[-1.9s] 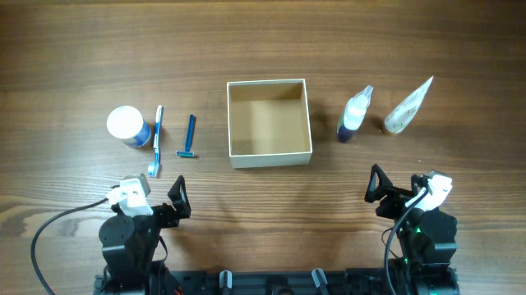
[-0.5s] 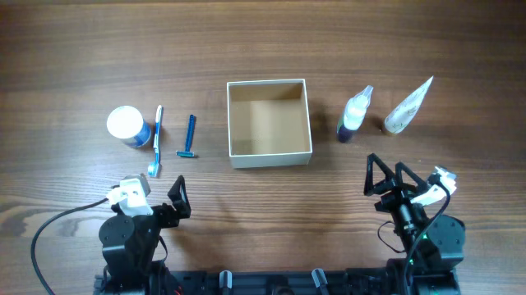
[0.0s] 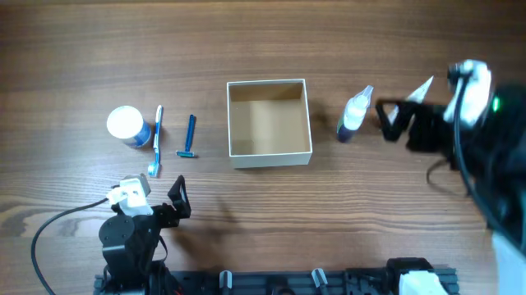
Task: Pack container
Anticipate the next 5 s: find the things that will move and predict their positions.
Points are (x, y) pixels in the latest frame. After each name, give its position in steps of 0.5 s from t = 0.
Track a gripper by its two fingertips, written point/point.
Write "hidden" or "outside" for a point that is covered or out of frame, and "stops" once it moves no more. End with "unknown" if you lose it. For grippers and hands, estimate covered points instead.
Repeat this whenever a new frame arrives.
pump bottle with dark liquid: (353, 116) (353, 116) (353, 116) (353, 116) (352, 102) hidden (294, 99) stops
white cream tube: (407, 109) (407, 109) (407, 109) (407, 109) (407, 109) (407, 109) (407, 109) (407, 109) (407, 109) (405, 108) (359, 111)
robot's right gripper: (380, 105)/(424, 110) (343, 100)/(389, 107) (341, 108)/(374, 116) (345, 109)/(366, 116) (354, 110)/(370, 113) (298, 103)/(316, 99) (283, 98)/(300, 96) (302, 85)/(349, 82) (413, 87)/(453, 109) (417, 101)/(418, 102) (337, 122)/(338, 121)

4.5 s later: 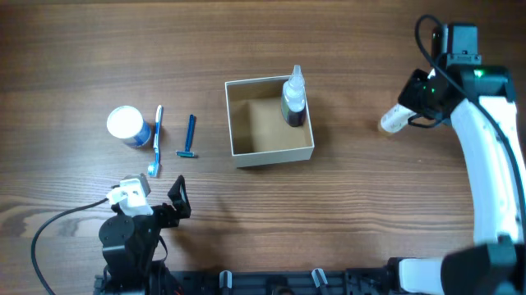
white cream tube: (405, 108) (359, 111) (312, 113) (298, 120) (306, 129) (309, 133) (309, 133) (305, 134) (300, 134) (295, 134) (295, 134)
robot's left gripper: (143, 184)/(181, 178) (143, 184)/(181, 178) (143, 184)/(181, 178) (143, 184)/(181, 178) (143, 184)/(181, 178) (143, 184)/(181, 178) (143, 184)/(181, 178) (143, 184)/(181, 178) (143, 184)/(181, 178) (143, 180)/(182, 175) (130, 160)/(170, 155)
robot's right gripper: (417, 101)/(418, 102) (337, 122)/(338, 121) (301, 97)/(302, 97) (312, 88)/(313, 88) (312, 120)/(320, 119) (327, 100)/(374, 105) (386, 116)/(386, 116) (334, 137)/(334, 137) (310, 145)/(311, 145) (373, 65)/(405, 67) (399, 108)/(453, 106)

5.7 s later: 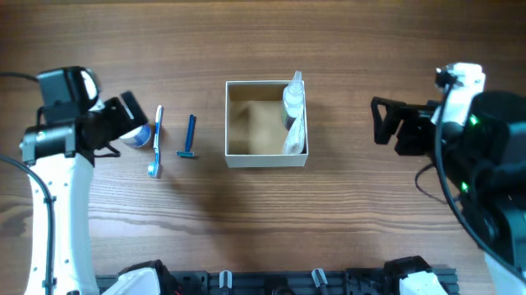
robot's left gripper: (97, 129)/(137, 109) (99, 133)/(135, 112) (101, 132)/(137, 112) (103, 129)/(140, 113) (110, 136)/(145, 120) (108, 130)/(144, 115) (105, 128)/(138, 114) (148, 92)/(188, 92) (112, 115)/(160, 106) (96, 135)/(138, 116) (91, 134)/(127, 112)
robot's right gripper: (375, 101)/(425, 104) (349, 88)/(393, 96) (400, 47)/(453, 61) (455, 32)/outside (504, 77)/outside (500, 79)/outside (493, 81)/outside (491, 83)/outside (484, 86)/outside (442, 132)/(510, 137) (436, 145)/(502, 149)

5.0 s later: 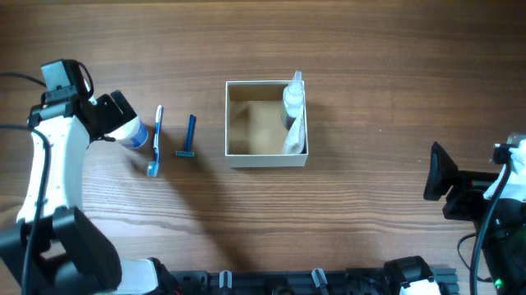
blue jar with white lid: (127, 128) (127, 128) (127, 128) (126, 130) (224, 102) (269, 126) stops
blue and white toothbrush: (156, 142) (156, 142) (156, 142) (156, 142) hidden (156, 142) (156, 142) (156, 142) (156, 142) (155, 142) (167, 141)
robot's left gripper: (91, 134)/(127, 112) (104, 127)/(138, 108) (112, 132)/(140, 115) (110, 133)/(139, 118) (203, 92)/(239, 97) (256, 101)/(290, 111) (192, 90)/(238, 94) (134, 138)/(169, 129) (150, 139)/(170, 135) (161, 141)/(162, 141) (164, 104)/(165, 104)

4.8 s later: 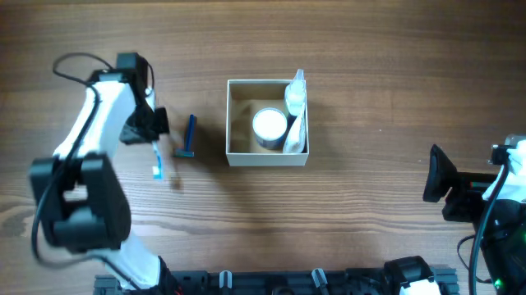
blue and white toothbrush: (154, 143) (187, 138) (220, 133) (253, 128) stops
blue razor: (189, 138) (189, 138) (189, 138) (189, 138) (189, 137) (199, 128) (241, 115) (243, 123) (244, 129) stops
robot's left gripper: (154, 140)/(155, 140) (228, 88)/(228, 88) (240, 113)/(253, 114) (172, 111)/(201, 109) (189, 134)/(200, 134) (196, 107)/(197, 107) (243, 106)/(249, 107) (205, 102)/(251, 110) (153, 136)/(208, 145) (112, 146)/(165, 143) (141, 172)/(184, 172)

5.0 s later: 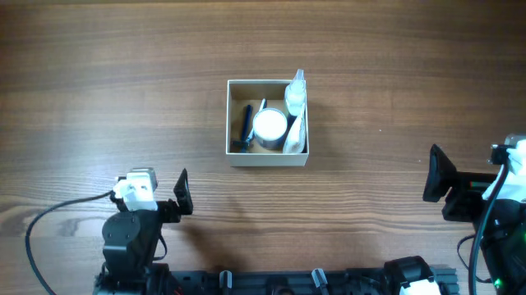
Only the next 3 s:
robot's right gripper: (435, 148)/(501, 151) (435, 148)/(501, 151) (435, 148)/(501, 151) (387, 148)/(441, 140) (383, 171)/(427, 175) (374, 175)/(416, 178) (374, 175)/(416, 178)

